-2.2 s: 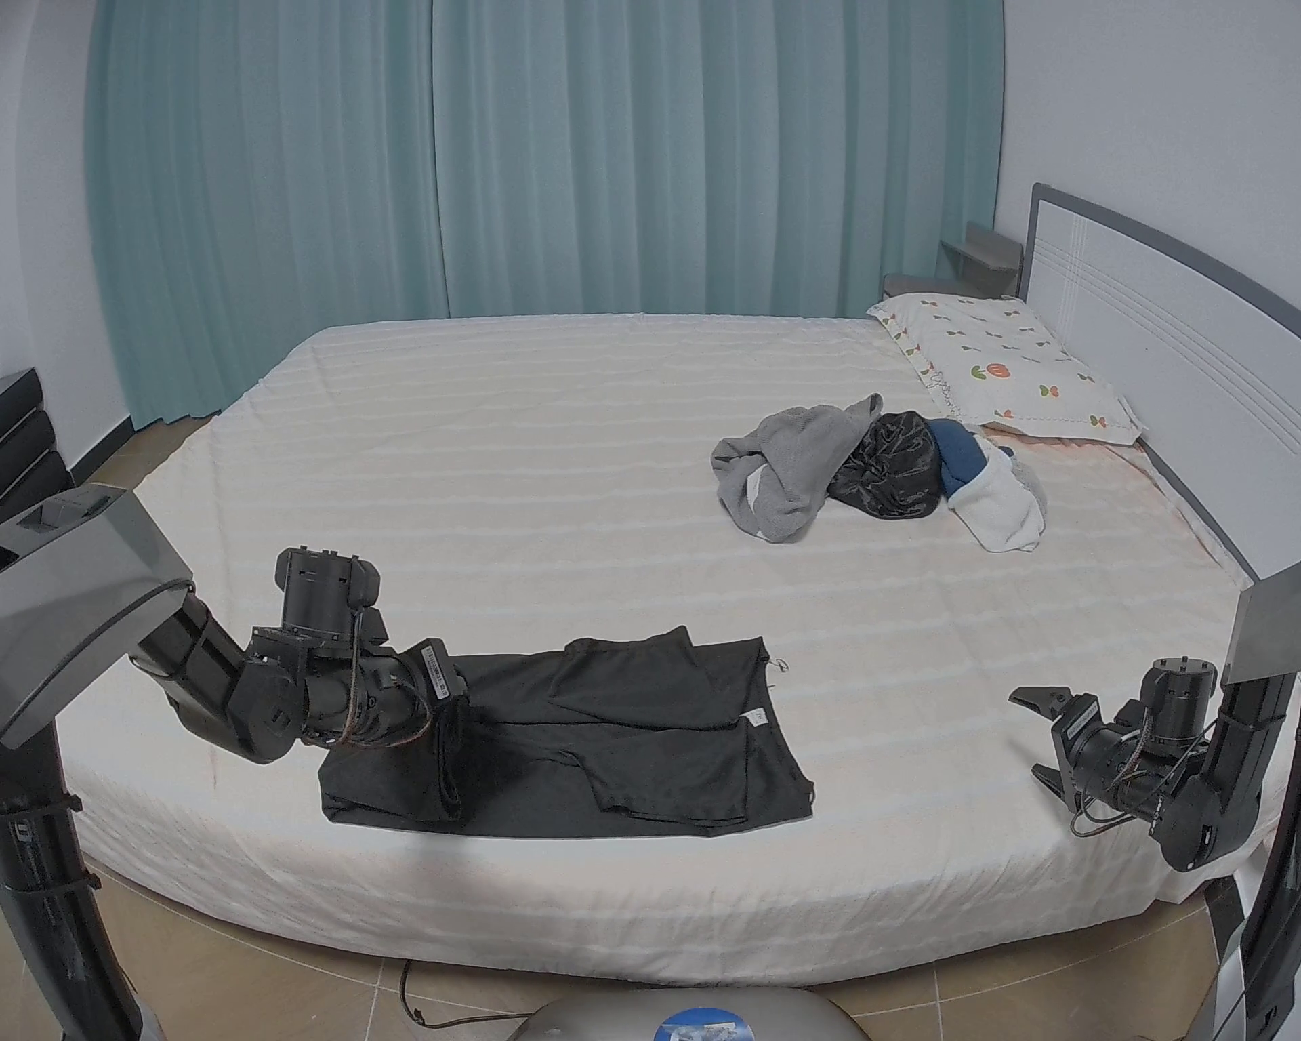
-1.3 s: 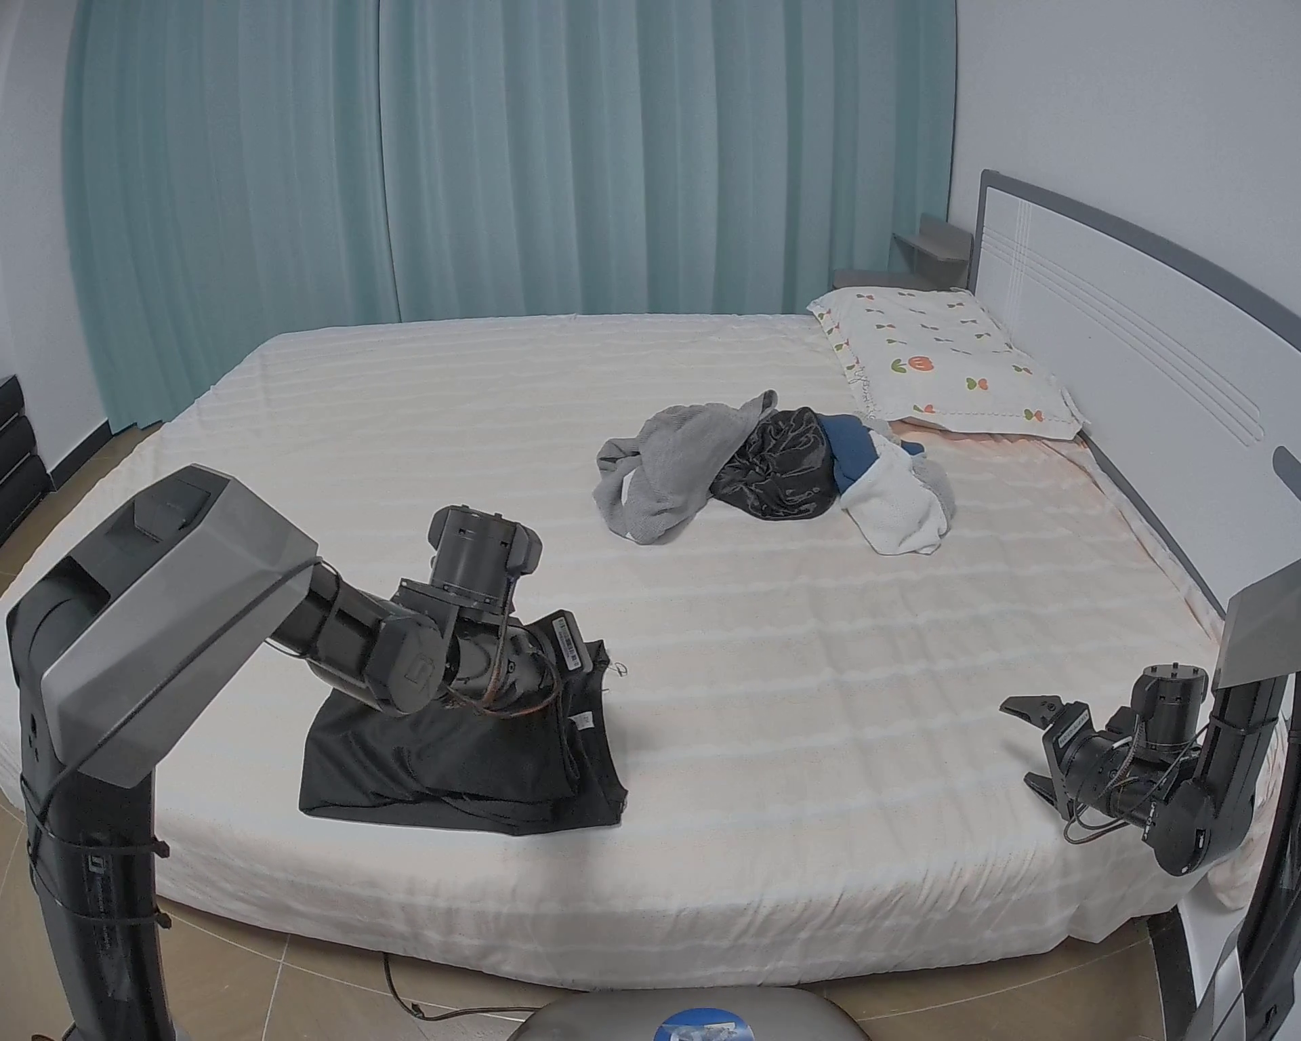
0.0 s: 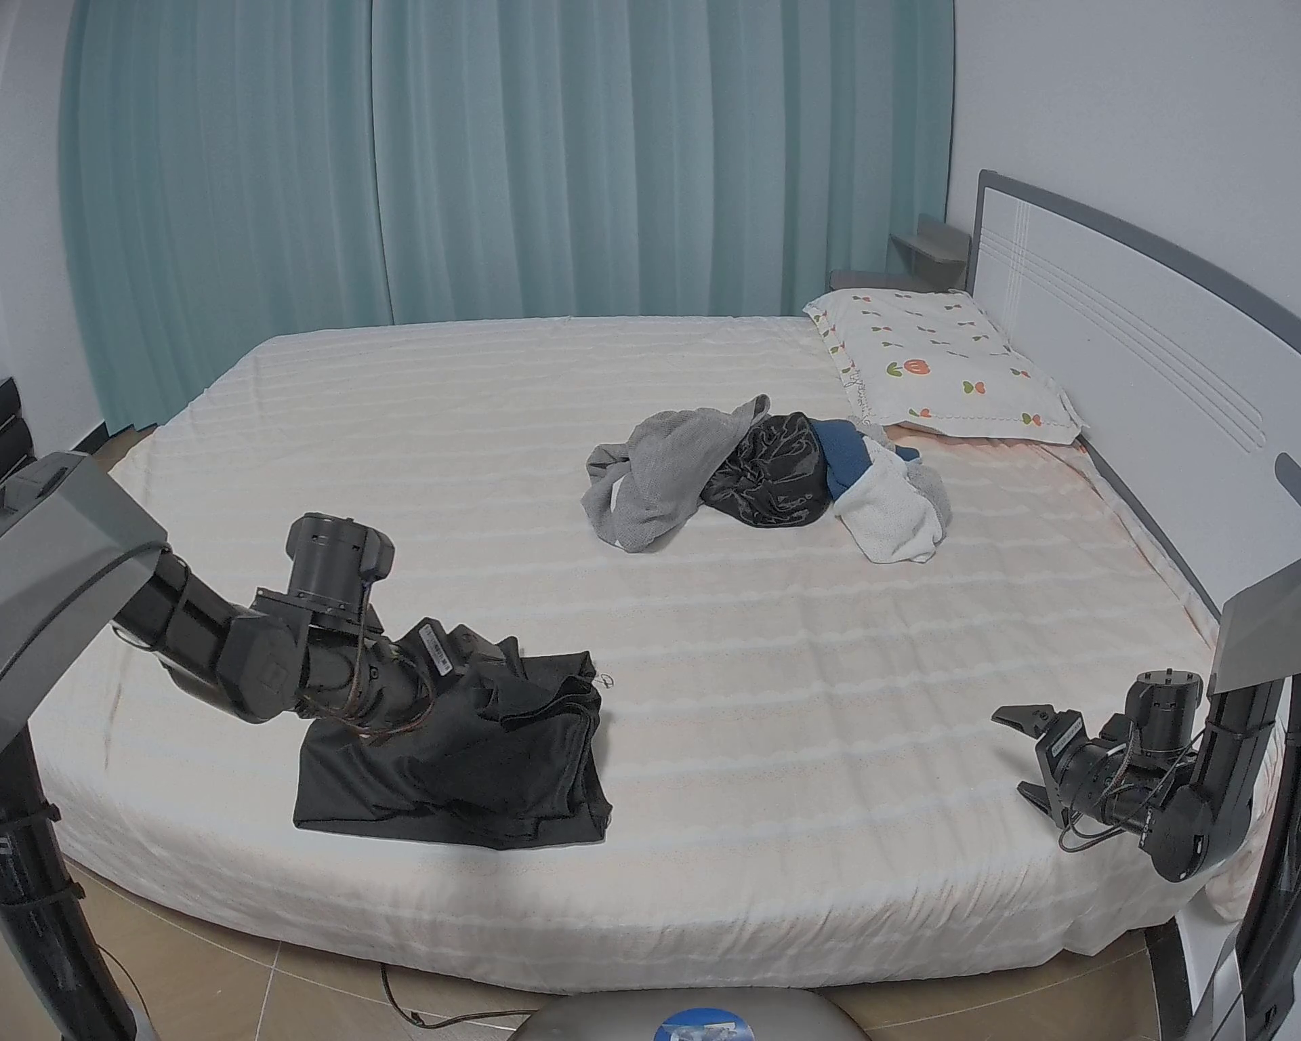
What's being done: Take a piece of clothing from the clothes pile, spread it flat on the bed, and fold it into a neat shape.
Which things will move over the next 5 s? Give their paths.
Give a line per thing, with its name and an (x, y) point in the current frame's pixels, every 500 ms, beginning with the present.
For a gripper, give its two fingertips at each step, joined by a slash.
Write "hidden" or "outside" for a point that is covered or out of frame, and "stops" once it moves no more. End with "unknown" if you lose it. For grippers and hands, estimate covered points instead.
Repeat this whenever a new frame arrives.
black shirt: (453, 750) (461, 751) (517, 753) (605, 758) (665, 765) (702, 780) (703, 798) stops
robot's left gripper: (421, 722)/(494, 662) (404, 738)/(455, 661) (395, 760)/(441, 682) stops
robot's right gripper: (998, 713)/(1021, 782) (992, 720)/(1016, 789) (988, 725)/(1013, 792) (946, 732)/(977, 794) (849, 737)/(899, 783) (824, 679)/(880, 725) (749, 669)/(815, 715) (735, 710)/(803, 751) (794, 631)/(847, 684) (812, 636)/(865, 681) (772, 697)/(840, 711)

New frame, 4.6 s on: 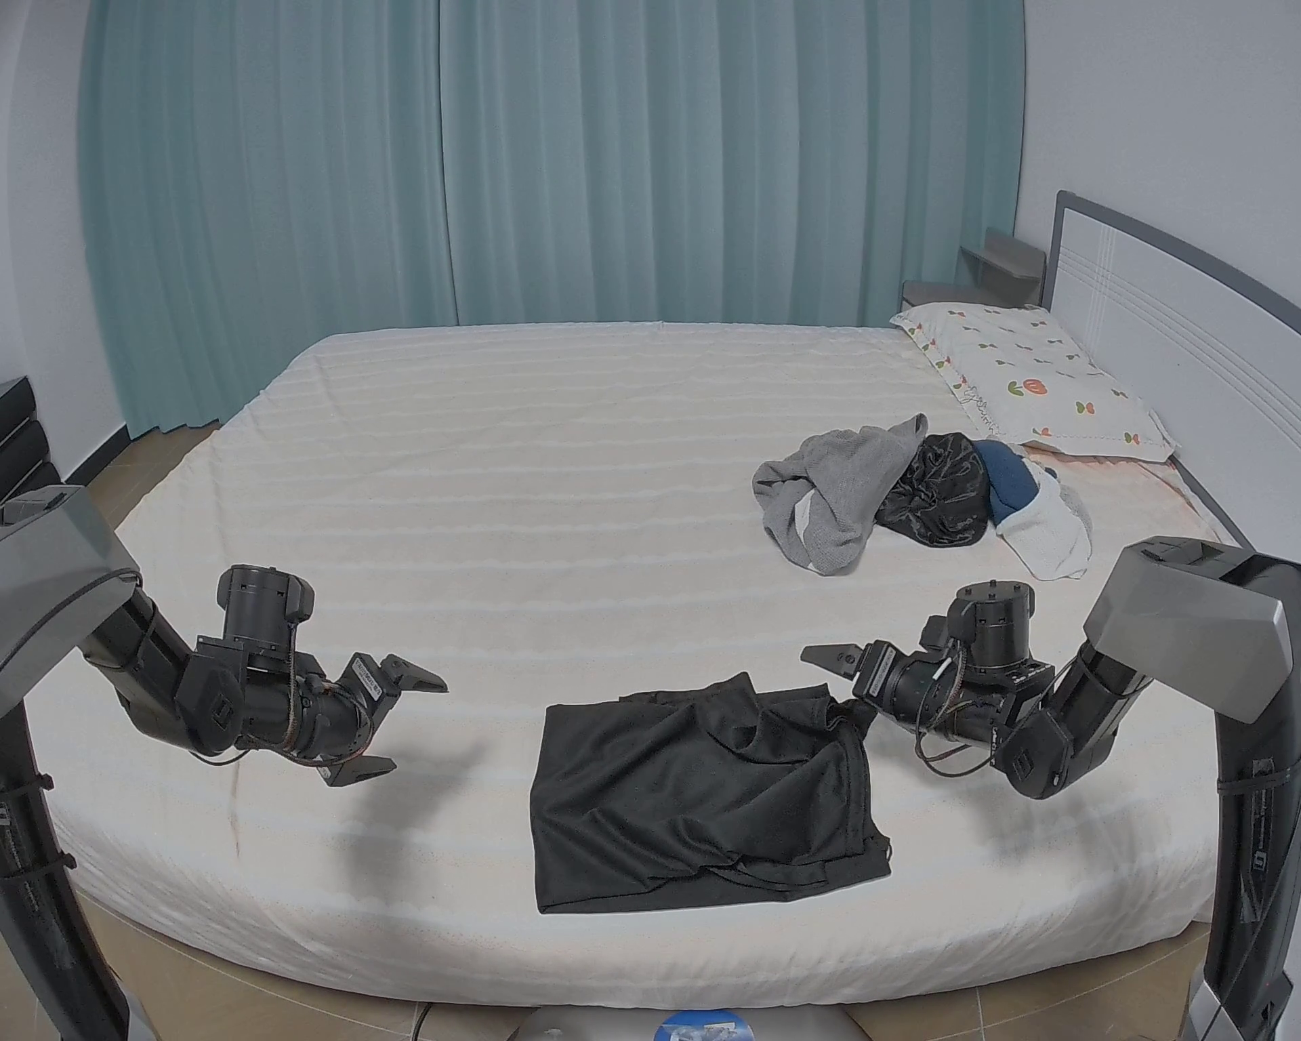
robot's right gripper: (805, 650)/(861, 689) (775, 696)/(846, 707) (785, 677)/(855, 702) (772, 694)/(841, 737) (774, 700)/(827, 737) (828, 678)/(832, 681) (838, 665)/(852, 680) (837, 691)/(892, 746) (835, 744)/(893, 781) (871, 779)/(874, 781) (901, 798)/(905, 799)

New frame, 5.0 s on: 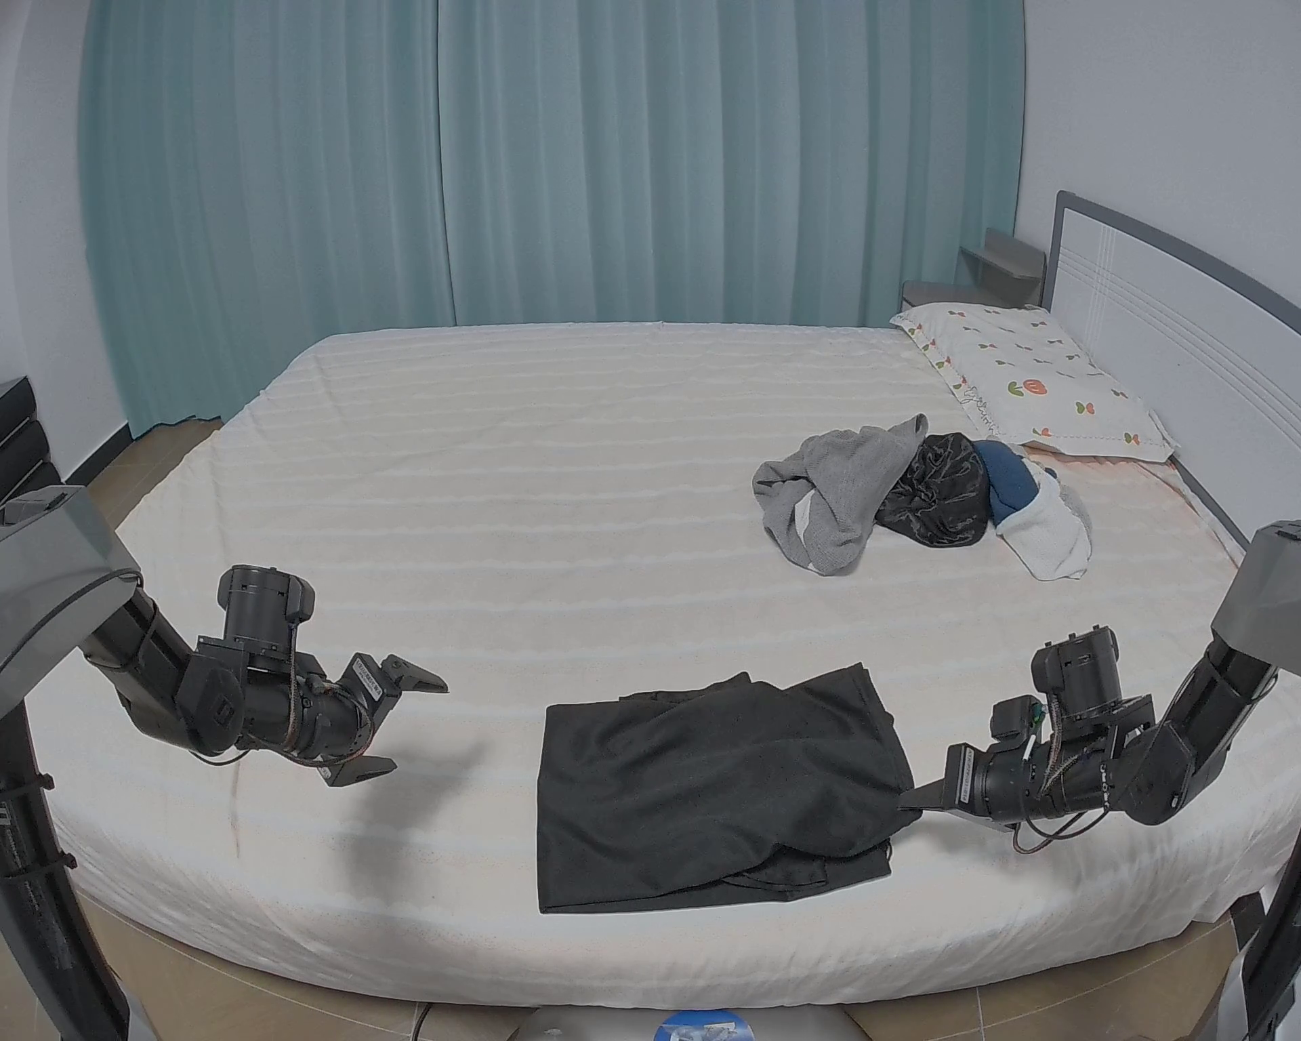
black shirt: (720, 793) (724, 793) (724, 793) (724, 793) (726, 793) (728, 791) (728, 791) (727, 778) (726, 765) stops
robot's right gripper: (901, 798)/(905, 799) (905, 815)/(943, 823) (875, 704)/(931, 745) (856, 654)/(893, 698) (881, 675)/(884, 678) (889, 666)/(897, 678) (882, 707)/(925, 756) (871, 762)/(920, 798) (895, 794)/(897, 796) (914, 790)/(917, 791) (923, 800)/(927, 801)

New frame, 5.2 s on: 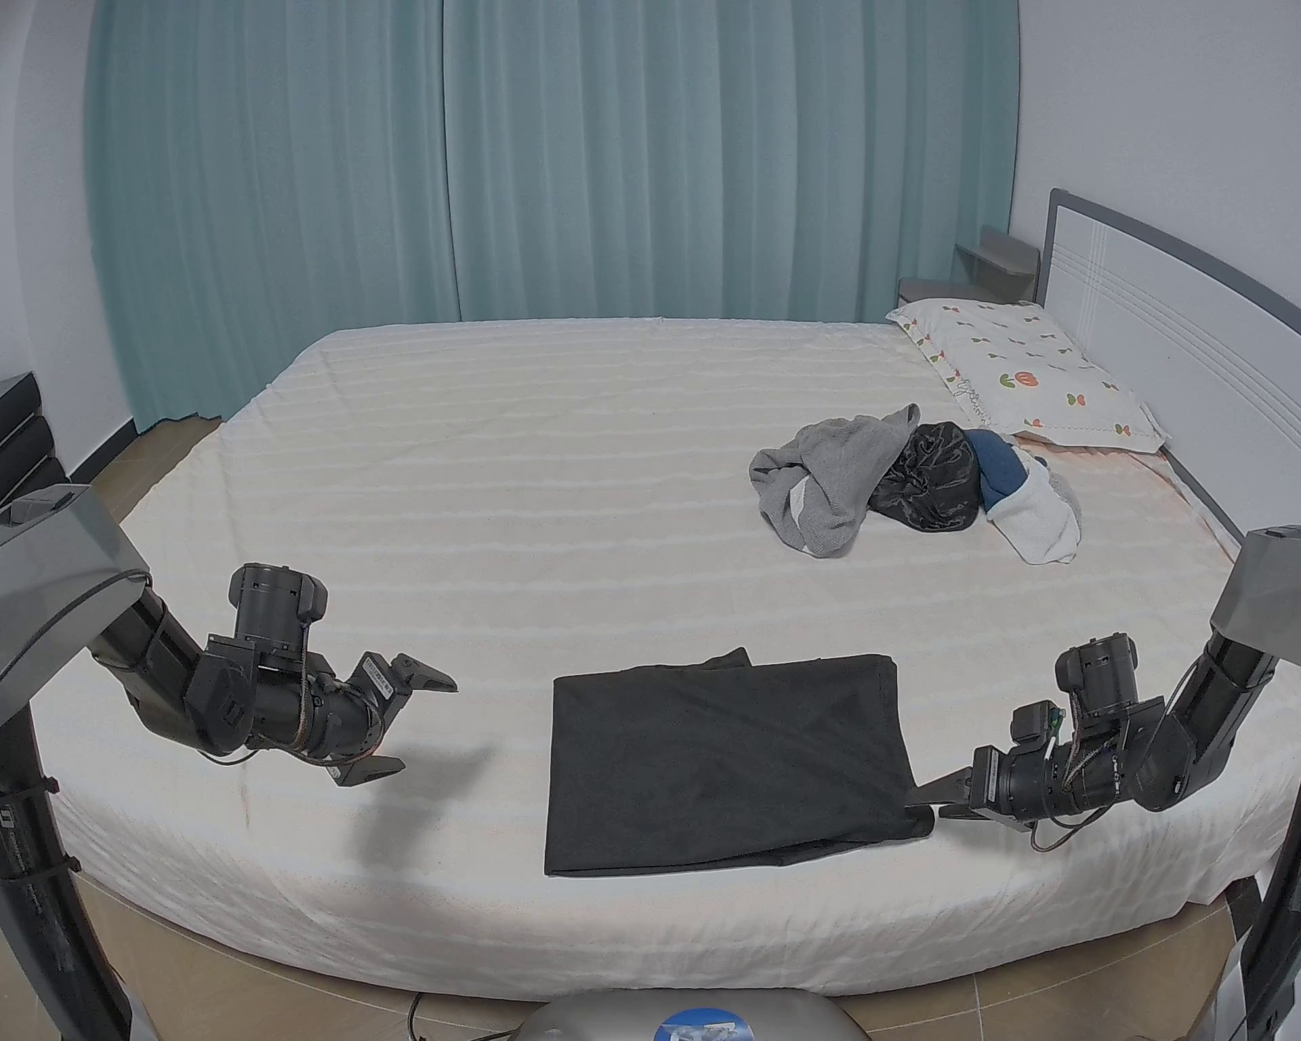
black shirt: (732, 765) (732, 765) (732, 765) (734, 765) (734, 763) (734, 762) (705, 764) (640, 766) stops
robot's left gripper: (403, 766)/(453, 691) (404, 765)/(454, 690) (404, 765)/(454, 690) (404, 766)/(454, 691) (404, 766)/(455, 692) (407, 765)/(458, 690) (440, 767)/(494, 691) (435, 724)/(493, 656) (463, 700)/(505, 662) (475, 693)/(479, 690) (475, 695)/(479, 691)
robot's right gripper: (909, 796)/(940, 808) (883, 678)/(931, 724) (859, 639)/(895, 682) (875, 657)/(877, 659) (878, 656)/(881, 660) (881, 628)/(917, 683) (877, 649)/(914, 705) (844, 658)/(885, 712) (823, 647)/(867, 699) (804, 650)/(850, 700) (803, 665)/(806, 668)

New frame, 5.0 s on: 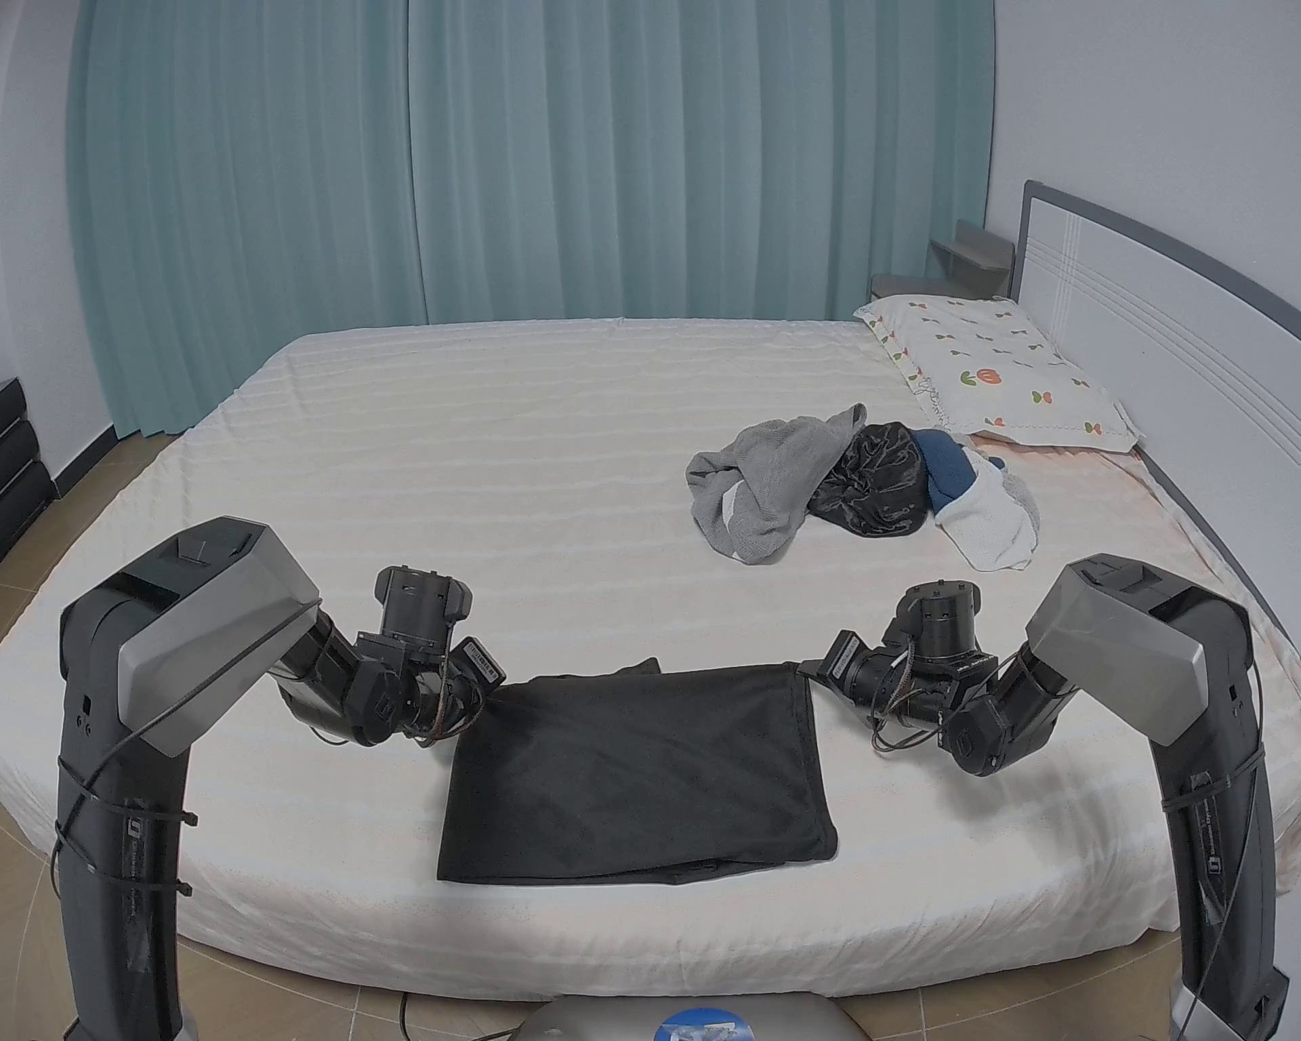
robot's left gripper: (475, 695)/(479, 691) (476, 696)/(480, 692) (435, 713)/(489, 649) (421, 711)/(467, 636) (418, 710)/(464, 635) (420, 712)/(465, 637) (421, 714)/(467, 640) (424, 746)/(485, 687) (447, 763)/(518, 730) (460, 779)/(533, 748) (490, 769)/(496, 766)
robot's right gripper: (803, 664)/(806, 667) (812, 650)/(815, 653) (815, 641)/(862, 693) (796, 762)/(854, 814) (803, 815)/(827, 832) (830, 828)/(834, 831) (834, 838)/(840, 841) (823, 777)/(885, 819) (849, 731)/(899, 785) stops

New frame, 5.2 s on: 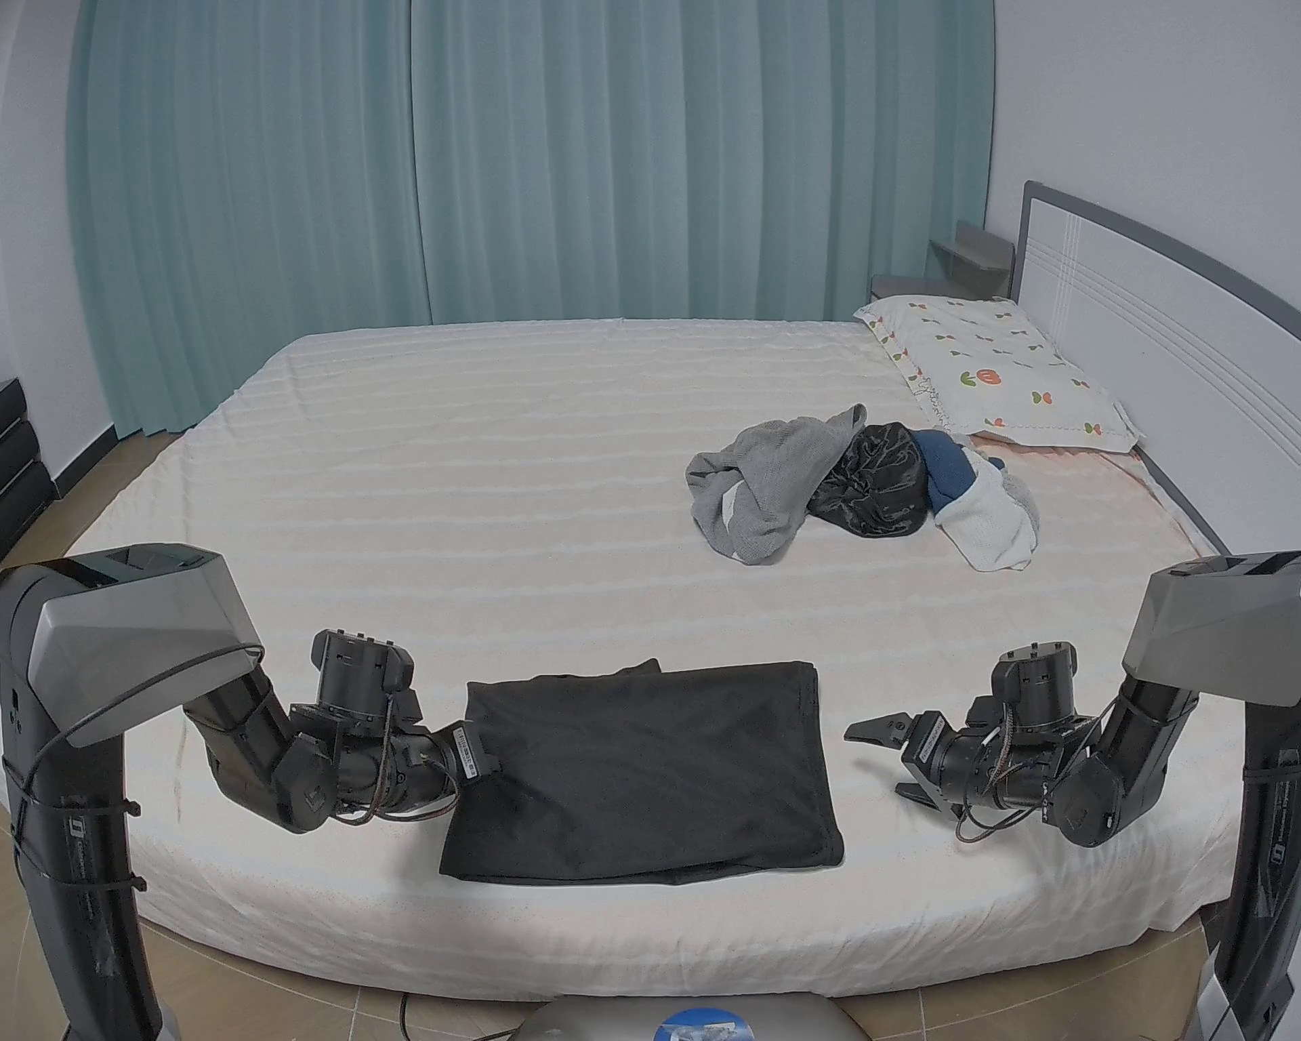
black shirt: (640, 775) (639, 775) (643, 776) (650, 777) (655, 780) (655, 784) (655, 788) (659, 793) (675, 805) stops
robot's left gripper: (490, 770)/(496, 767) (486, 767)/(491, 764) (488, 758)/(493, 755) (485, 757)/(491, 754) (484, 759)/(490, 756) (482, 760)/(488, 758) (481, 770)/(487, 767) (484, 779)/(490, 776) (506, 795)/(512, 792) (472, 804)/(549, 759) (452, 784)/(516, 727)

